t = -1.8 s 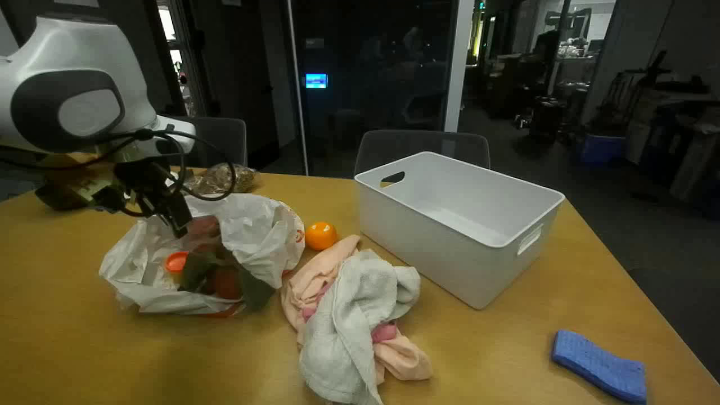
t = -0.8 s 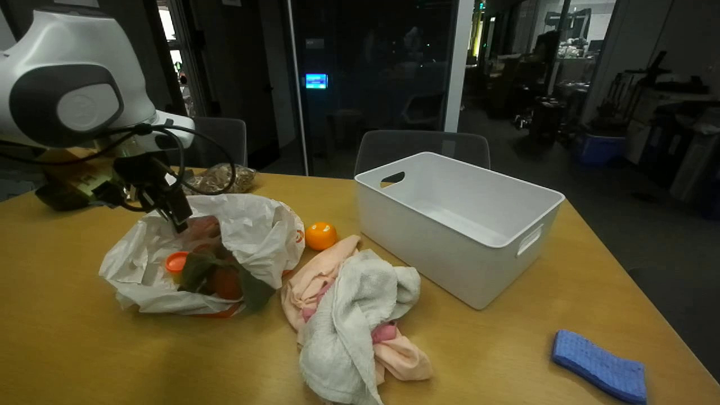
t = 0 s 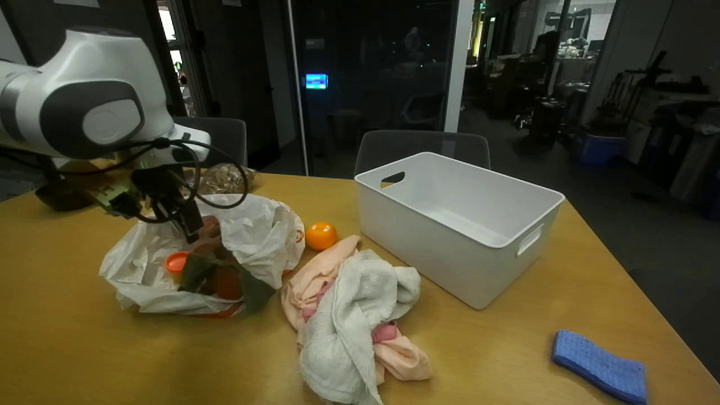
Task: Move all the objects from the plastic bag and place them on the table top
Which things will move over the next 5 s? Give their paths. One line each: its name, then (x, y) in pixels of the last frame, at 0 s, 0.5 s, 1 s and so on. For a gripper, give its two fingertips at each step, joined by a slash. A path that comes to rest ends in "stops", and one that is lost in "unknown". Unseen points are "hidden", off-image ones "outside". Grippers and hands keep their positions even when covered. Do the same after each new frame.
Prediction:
red plush radish with green leaves: (223, 280) (225, 284) (230, 290) (220, 291) (205, 287) (235, 276) (297, 290) (314, 312) (261, 335) (232, 350) (233, 348)
gripper: (192, 240)/(165, 221) (232, 270)/(209, 247) (247, 290)/(228, 272) (243, 284)/(235, 278) (195, 285)/(191, 280) (240, 265)/(237, 261) (320, 274)/(317, 270) (330, 305)/(321, 288) (278, 264)/(259, 236) (217, 270)/(189, 248) (212, 269)/(178, 257)

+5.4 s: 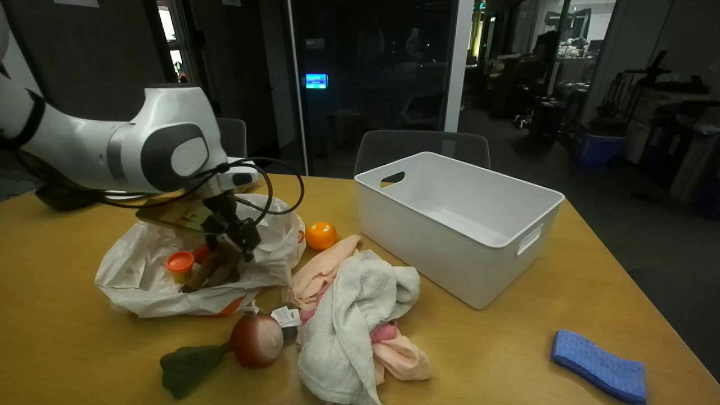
brown plush moose: (212, 260) (219, 256) (220, 255) (209, 255) (197, 255) (206, 252) (233, 234) (236, 254) (200, 266) (202, 268) (241, 263)
white plastic bag: (201, 256) (206, 254) (207, 253) (205, 253) (203, 252) (201, 249) (197, 241) (200, 249) (204, 252) stops
gripper: (249, 260)/(216, 251) (249, 266)/(221, 255) (240, 265)/(229, 260) (210, 261)/(207, 259) (209, 272)/(207, 270) (211, 258)/(210, 257) (243, 234)/(242, 233) (241, 264)/(241, 262) (189, 280)/(188, 277) (191, 281)/(191, 278) (226, 274)/(228, 272)

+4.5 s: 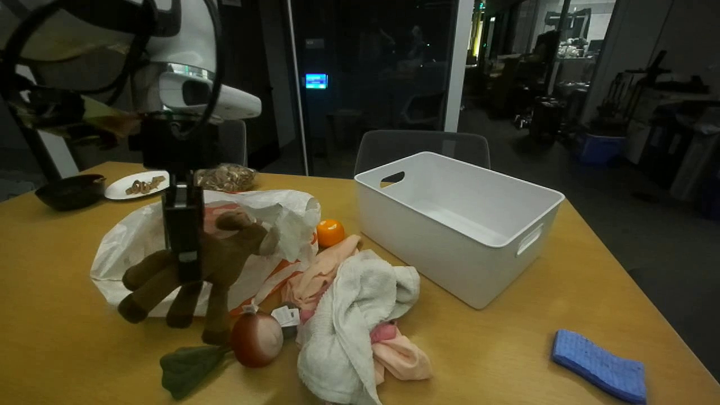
brown plush moose: (205, 268) (244, 262) (275, 311) (304, 360) stops
yellow tub with orange lid: hidden hidden hidden (218, 277) (218, 277) (218, 277) (218, 277) (220, 277) (221, 274) (213, 264) (196, 247)
gripper: (193, 281)/(193, 278) (229, 273)/(231, 271) (256, 254)/(266, 243) (258, 248)/(255, 225) (200, 257)/(187, 233) (196, 271)/(172, 256) (227, 273)/(200, 259) (237, 287)/(212, 273) (232, 280)/(220, 274) (218, 265)/(214, 263) (200, 249)/(197, 248)

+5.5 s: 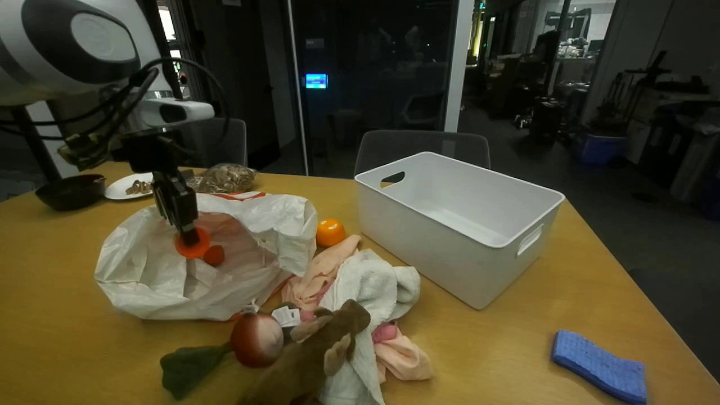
yellow tub with orange lid: (191, 242) (213, 299) (226, 333) stops
gripper: (194, 243)/(192, 242) (238, 262)/(237, 260) (252, 274)/(247, 261) (224, 263)/(204, 242) (234, 280)/(207, 261) (231, 273)/(200, 261) (237, 270)/(211, 264) (229, 266)/(210, 264) (234, 254)/(198, 256) (227, 255)/(201, 257) (224, 254)/(206, 256)

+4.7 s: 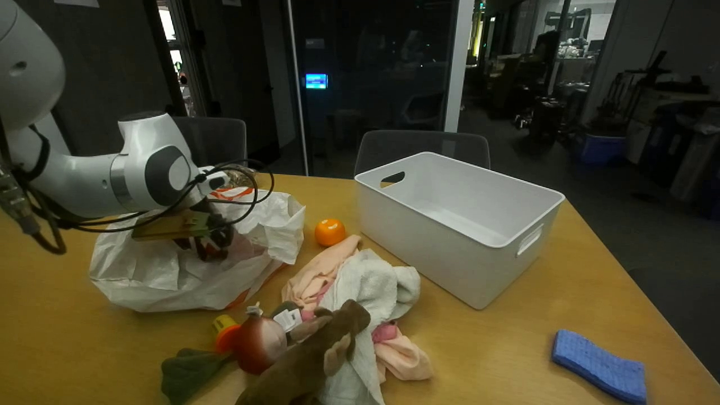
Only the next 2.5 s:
small red toy strawberry: (213, 250) (213, 243) (212, 246) (212, 250) (246, 277) (290, 297)
gripper: (224, 256)/(205, 258) (225, 251)/(207, 253) (204, 258)/(186, 259) (188, 259)/(174, 254) (240, 295)/(230, 283) (290, 316)/(278, 303)

